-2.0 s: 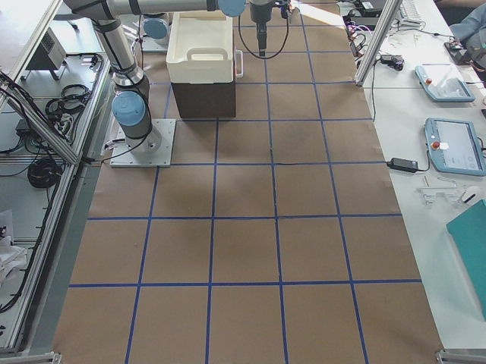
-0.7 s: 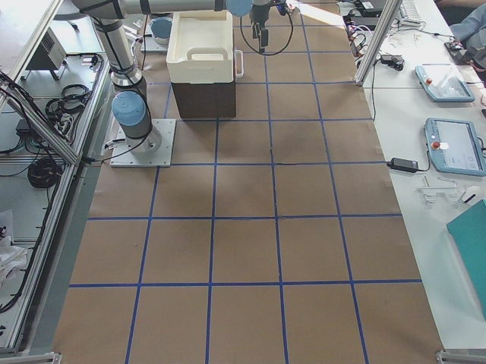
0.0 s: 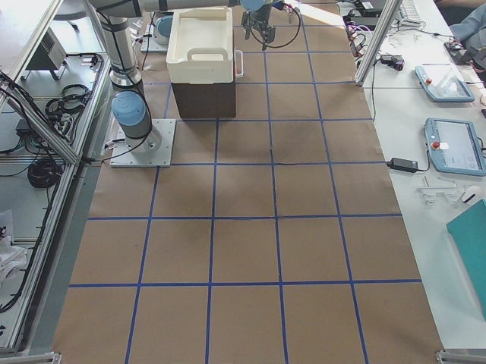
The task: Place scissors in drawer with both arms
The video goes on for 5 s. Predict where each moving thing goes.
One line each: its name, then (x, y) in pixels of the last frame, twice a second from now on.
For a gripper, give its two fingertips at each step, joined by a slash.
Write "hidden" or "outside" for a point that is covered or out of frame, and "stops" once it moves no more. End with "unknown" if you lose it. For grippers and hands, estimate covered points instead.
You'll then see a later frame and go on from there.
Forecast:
robot's left gripper: outside outside outside/(280, 0) (295, 7)/(281, 8) (295, 11)/(282, 13) (295, 14)/(282, 15) (294, 15)/(282, 15) (293, 15)/(285, 15) (293, 12)/(288, 12) (293, 6)/(288, 6) (292, 2)/(287, 2)
robot's right gripper: (248, 41)/(264, 51) (244, 49)/(262, 57) (249, 52)/(268, 58) (246, 57)/(264, 64) (248, 54)/(266, 62) (244, 58)/(260, 67) (241, 62)/(257, 70) (240, 64)/(254, 71) stops

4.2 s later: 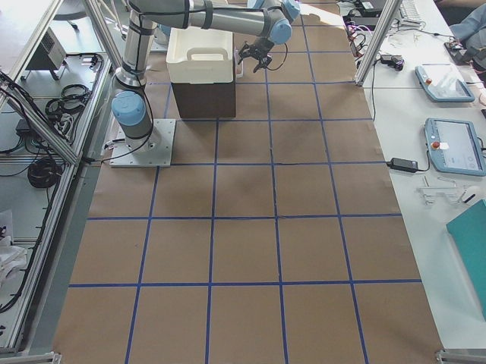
wooden drawer with white handle: (220, 67) (222, 67) (224, 67) (226, 67) (226, 67) (226, 67) (226, 67) (228, 66) (230, 66) (233, 66) (237, 66)
robot's left gripper: (293, 9)/(288, 9) (292, 4)/(287, 4) outside outside stops
robot's right gripper: (238, 65)/(253, 72) (240, 67)/(251, 73) (242, 66)/(253, 72) (247, 64)/(259, 69) (250, 63)/(262, 68) (247, 64)/(258, 69) (246, 66)/(257, 71) (248, 67)/(257, 71) (250, 67)/(258, 70) (254, 66)/(261, 69) (258, 65)/(265, 67)

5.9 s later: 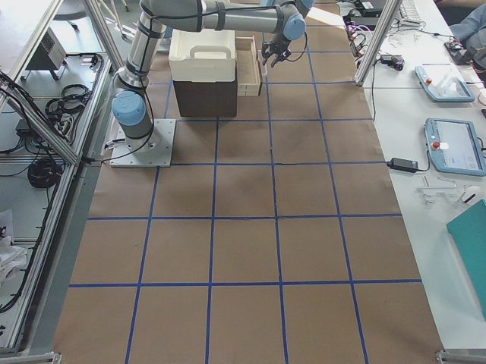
robot's left gripper: outside outside outside outside outside (285, 2)/(279, 3) (277, 19)/(270, 19) (266, 35)/(259, 35) (259, 48)/(253, 48) (256, 53)/(250, 52) (254, 55)/(247, 55)
robot's right gripper: (265, 65)/(273, 67) (269, 65)/(277, 67) (272, 65)/(280, 66) (274, 65)/(283, 66) (272, 57)/(290, 59) (265, 43)/(286, 49) (254, 39)/(268, 52) (252, 34)/(257, 49) stops

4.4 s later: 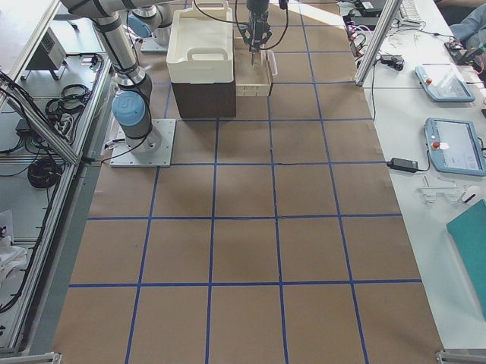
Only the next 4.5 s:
orange-handled scissors: (253, 51) (251, 55) (250, 59) stops
robot's left gripper: (257, 52)/(251, 51) (254, 55)/(248, 54) (253, 57)/(246, 56) (257, 56)/(242, 54) (261, 44)/(246, 45) (267, 20)/(253, 26) outside/(261, 6) outside outside outside

